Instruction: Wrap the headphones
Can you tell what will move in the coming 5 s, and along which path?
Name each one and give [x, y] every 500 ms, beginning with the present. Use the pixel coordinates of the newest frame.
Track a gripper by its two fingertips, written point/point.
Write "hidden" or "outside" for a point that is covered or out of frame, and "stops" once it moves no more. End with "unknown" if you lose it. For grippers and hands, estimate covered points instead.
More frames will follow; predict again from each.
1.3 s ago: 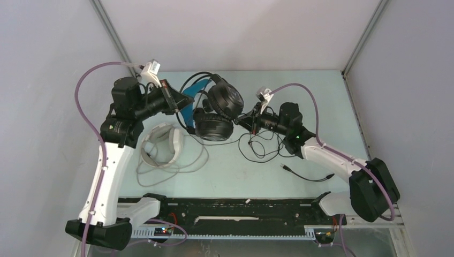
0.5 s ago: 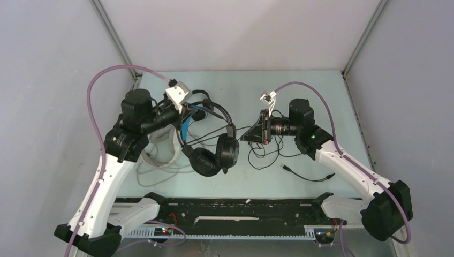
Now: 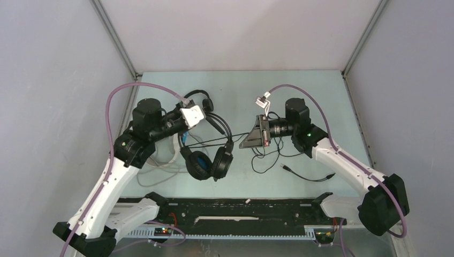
large black and blue headphones: [208, 148] [209, 144] [211, 140] [213, 136] [212, 119] [211, 110] [211, 106] [213, 100] [215, 97] [216, 94] [218, 91]
robot's left gripper: [200, 114]/[200, 114] [198, 107]/[198, 107] [192, 107]/[192, 107] [188, 108]/[188, 108] [182, 105]/[182, 105] [180, 101]/[180, 101] [185, 101]/[185, 101] [186, 101]/[186, 101] [188, 101]/[188, 101] [187, 99]/[187, 99] [192, 98]/[192, 98]
robot's right gripper: [240, 145]/[240, 145] [238, 141]/[238, 141] [230, 135]/[230, 135] [221, 126]/[221, 126] [213, 126]/[213, 126] [207, 131]/[207, 130] [206, 130]/[207, 129] [204, 131]/[205, 130] [207, 135]/[208, 134] [214, 138]/[215, 136] [219, 145]/[221, 141]

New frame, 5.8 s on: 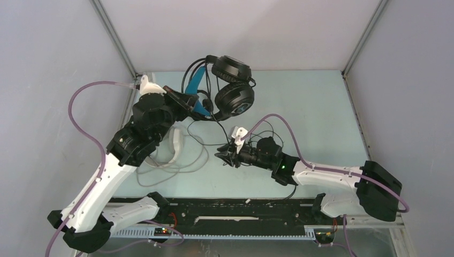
large black and blue headphones: [220, 88] [222, 89] [233, 117] [228, 156] [217, 164] [212, 161] [213, 152] [213, 140] [210, 118] [210, 108] [209, 98]
robot's left gripper: [197, 96]/[197, 96] [199, 96]/[199, 96] [209, 105]/[209, 105] [216, 125]/[216, 125] [214, 124]/[214, 124] [211, 126]/[211, 126] [207, 116]/[207, 116] [196, 109]/[196, 109] [181, 103]/[181, 103] stops
robot's right gripper: [215, 154]/[216, 150] [213, 156]/[213, 156] [227, 138]/[227, 138] [237, 154]/[237, 154] [244, 162]/[244, 162] [249, 163]/[249, 163] [248, 158]/[248, 157] [231, 145]/[231, 144] [212, 134]/[212, 134] [206, 136]/[207, 135] [206, 146]/[207, 145]

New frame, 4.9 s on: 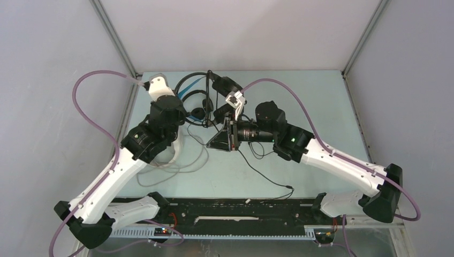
large black and blue headphones: [209, 99] [206, 87] [208, 84] [210, 85] [212, 86] [215, 87] [215, 85] [216, 88] [227, 118] [222, 139] [217, 152]
robot's left gripper: [180, 101]/[180, 101] [176, 98]/[176, 98] [182, 94]/[182, 94] [186, 94]/[186, 94] [191, 100]/[191, 100] [194, 101]/[194, 101] [195, 98]/[195, 98] [195, 98]/[195, 98] [208, 108]/[208, 108] [206, 116]/[206, 116] [205, 118]/[205, 118]
robot's right gripper: [206, 145]/[208, 143] [203, 159]/[203, 159] [200, 167]/[200, 167] [199, 169]/[199, 169] [222, 164]/[222, 164] [222, 163]/[222, 162] [222, 173]/[223, 170] [230, 169]/[230, 169] [241, 146]/[241, 146] [249, 139]/[249, 139] [249, 149]/[249, 149]

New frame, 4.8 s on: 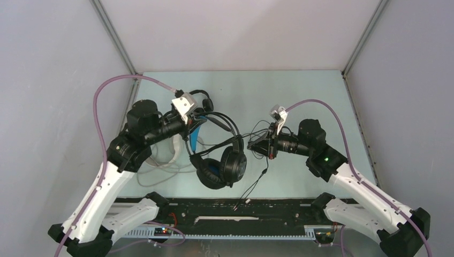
large black and blue headphones: [218, 153] [215, 151] [212, 147] [213, 138] [219, 129] [224, 120] [226, 110] [229, 102] [229, 98] [229, 97] [230, 95]
robot's left gripper: [206, 118]/[206, 118] [204, 117]/[204, 117] [202, 115]/[202, 115] [189, 111]/[189, 111] [193, 113]/[193, 113] [193, 113]/[193, 113] [198, 107]/[198, 107] [199, 106]/[199, 106] [200, 103]/[200, 103] stops
robot's right gripper: [248, 145]/[248, 145] [251, 156]/[251, 156] [248, 152]/[248, 152] [240, 134]/[240, 134] [223, 126]/[223, 126] [212, 129]/[213, 129] [214, 134]/[215, 133] [216, 134]/[217, 133] [221, 133]/[222, 132] [221, 136]/[225, 133] [229, 152]/[237, 141]

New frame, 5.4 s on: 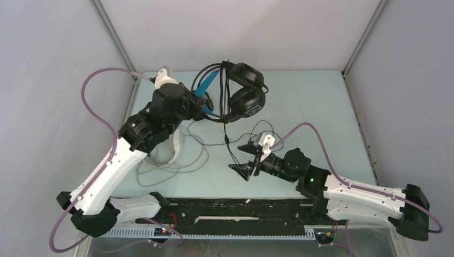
large black and blue headphones: [231, 92] [231, 91] [231, 91] [232, 90] [234, 90] [237, 94] [239, 105] [237, 128] [225, 143] [227, 138] [235, 119]
robot's left gripper: [204, 99]/[204, 99] [205, 100]/[205, 100] [205, 100]/[205, 100] [206, 99]/[206, 99] [209, 99]/[209, 99] [210, 99]/[210, 99] [220, 102]/[220, 102] [218, 107]/[218, 107] [212, 111]/[212, 111] [216, 106]/[216, 106] [226, 94]/[226, 94]
robot's right gripper: [229, 164]/[237, 148] [226, 169]/[232, 155] [222, 174]/[227, 160] [222, 169]/[230, 152] [217, 162]/[225, 146] [218, 155]/[221, 149] [229, 142]/[229, 142] [247, 135]/[247, 135] [247, 141]/[247, 141] [251, 125]/[251, 125] [259, 108]/[259, 108]

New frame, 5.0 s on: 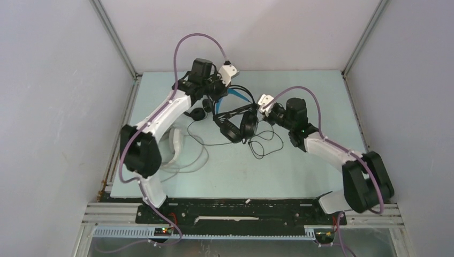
large black and blue headphones: [236, 117] [238, 111] [240, 104] stops
robot's left gripper: [226, 94]/[226, 94] [233, 87]/[234, 87] [230, 81]/[239, 89] [227, 65]/[240, 72] [206, 87]/[223, 93] [189, 90]/[208, 92] [165, 87]/[180, 82] [173, 98]/[183, 94] [176, 106]/[185, 101] [179, 105]/[183, 103] [182, 105]/[182, 105]
robot's right gripper: [259, 107]/[259, 107] [261, 101]/[262, 101] [259, 99]/[260, 98] [265, 97]/[266, 96] [260, 82]/[273, 77] [239, 119]/[257, 109] [239, 127]/[257, 117] [231, 135]/[247, 126] [227, 135]/[241, 126] [227, 133]/[242, 122] [231, 136]/[249, 127]

